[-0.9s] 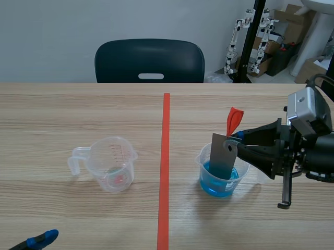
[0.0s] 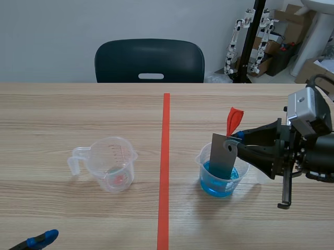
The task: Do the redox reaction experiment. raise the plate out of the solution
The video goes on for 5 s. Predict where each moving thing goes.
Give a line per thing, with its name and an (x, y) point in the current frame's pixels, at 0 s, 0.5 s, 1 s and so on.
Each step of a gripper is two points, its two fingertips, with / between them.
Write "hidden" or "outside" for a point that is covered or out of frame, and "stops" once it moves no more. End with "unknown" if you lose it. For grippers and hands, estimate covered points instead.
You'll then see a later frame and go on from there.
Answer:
grey metal plate: (222, 159) (222, 159) (222, 158) (226, 146) (232, 128) (236, 107) (242, 94) (244, 92) stops
robot's left gripper: (57, 242)/outside (51, 244)/outside outside outside outside (50, 93)/(50, 93) (135, 95)/(135, 95) (173, 93)/(173, 93) (195, 119)/(195, 119) (195, 118)/(195, 118) (192, 121)/(192, 121)
robot's right gripper: (231, 139)/(231, 138) (231, 139)/(231, 138) (231, 139)/(231, 138) (238, 128)/(238, 128) (244, 110)/(244, 109) (246, 85)/(246, 85) (257, 62)/(257, 61) (260, 59)/(260, 58) stops

